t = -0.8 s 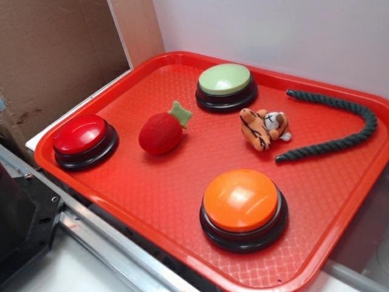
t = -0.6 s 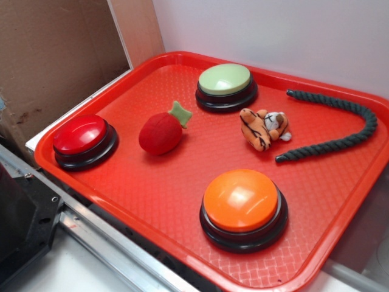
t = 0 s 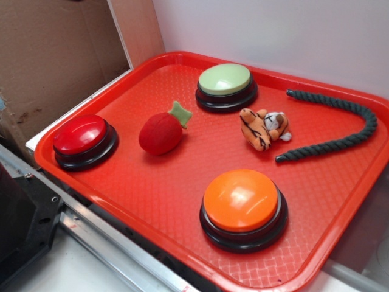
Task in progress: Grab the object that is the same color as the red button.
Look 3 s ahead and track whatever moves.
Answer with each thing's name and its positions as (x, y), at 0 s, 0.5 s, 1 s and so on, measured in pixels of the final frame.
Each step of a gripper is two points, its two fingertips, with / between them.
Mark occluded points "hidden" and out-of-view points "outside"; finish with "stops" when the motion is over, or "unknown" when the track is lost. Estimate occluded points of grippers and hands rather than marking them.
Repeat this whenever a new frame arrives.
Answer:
red plush strawberry: (163, 130) (163, 130) (163, 130) (164, 136) (157, 135) (136, 115) (97, 64)
robot's right gripper: outside (110, 60)/(140, 77) (130, 108)/(156, 125) (144, 131)/(166, 148) (150, 140)/(171, 156) (126, 120)/(143, 130) (62, 40)/(87, 44)

